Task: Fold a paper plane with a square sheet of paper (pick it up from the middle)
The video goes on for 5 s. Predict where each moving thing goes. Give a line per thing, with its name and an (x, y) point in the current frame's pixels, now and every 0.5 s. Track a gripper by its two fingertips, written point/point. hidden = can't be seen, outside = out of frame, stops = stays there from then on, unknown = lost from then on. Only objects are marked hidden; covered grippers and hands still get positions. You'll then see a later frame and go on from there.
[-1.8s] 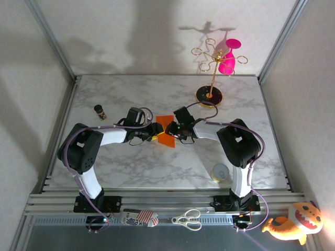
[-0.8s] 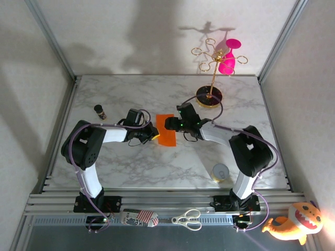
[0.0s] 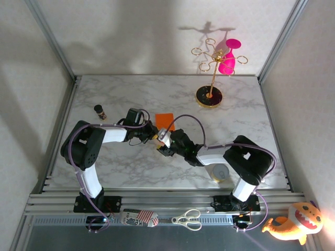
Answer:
robot's left gripper: (159, 134)/(159, 134) (159, 133)/(159, 133) (159, 133)/(159, 133) (150, 129)/(153, 125) (159, 127)/(162, 125) (160, 129)/(162, 128) stops
robot's right gripper: (159, 146)/(166, 136) (161, 143)/(167, 134) (162, 141)/(164, 138) (161, 146)/(162, 146) (160, 146)/(160, 146) (162, 146)/(162, 145) (164, 141)/(164, 141) (166, 140)/(166, 140) (167, 140)/(168, 140) stops

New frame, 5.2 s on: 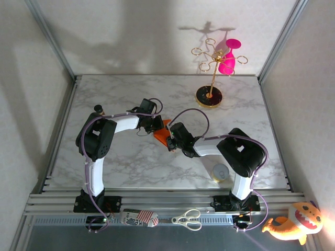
robot's left gripper: (162, 128)/(163, 128) (163, 128)/(163, 128) (163, 128)/(163, 128) (163, 128)/(163, 128) (159, 127)/(162, 126) (159, 133)/(161, 132) (162, 136)/(163, 134) (161, 137)/(163, 135) stops

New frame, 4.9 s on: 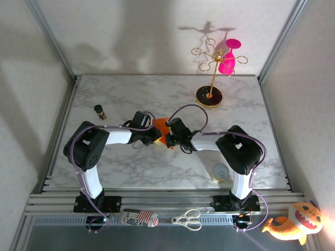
robot's right gripper: (168, 138)/(169, 138) (167, 131)/(171, 130) (164, 140)/(165, 140) (165, 143)/(165, 143) (165, 144)/(165, 144) (166, 145)/(166, 145) (169, 147)/(169, 147) (176, 150)/(176, 150) (166, 143)/(166, 143) (167, 147)/(168, 147) (169, 146)/(169, 146)

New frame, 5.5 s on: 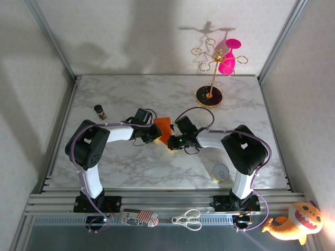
robot's left gripper: (160, 136)/(161, 136) (164, 136)/(165, 136) (165, 140)/(166, 140) (160, 137)/(161, 137) (146, 128)/(148, 128) (146, 127)/(152, 123) (154, 131)/(159, 127) (151, 134)/(156, 130) stops
robot's right gripper: (168, 146)/(169, 146) (169, 146)/(169, 146) (168, 146)/(169, 146) (169, 146)/(169, 146) (168, 146)/(169, 146) (164, 133)/(167, 133) (165, 136)/(168, 137) stops

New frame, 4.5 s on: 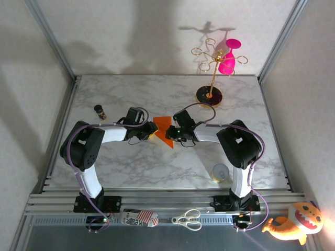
orange paper sheet: (163, 130) (163, 130) (164, 129) (164, 129) (162, 128) (154, 126) (153, 125) (152, 126) (149, 130) stops
robot's left gripper: (154, 133)/(157, 130) (154, 134)/(157, 131) (155, 132)/(158, 130) (157, 133)/(159, 131) (157, 130)/(157, 130) (153, 125)/(153, 125) (152, 126)/(152, 125) (151, 126)/(152, 124) (137, 129)/(139, 125) (143, 137)/(144, 135) (145, 136)/(147, 134)
robot's right gripper: (167, 137)/(169, 137) (167, 137)/(169, 137) (167, 136)/(169, 137) (166, 136)/(169, 137) (166, 131)/(173, 131) (164, 132)/(171, 128) (161, 138)/(166, 133) (161, 135)/(163, 133) (159, 138)/(160, 138) stops

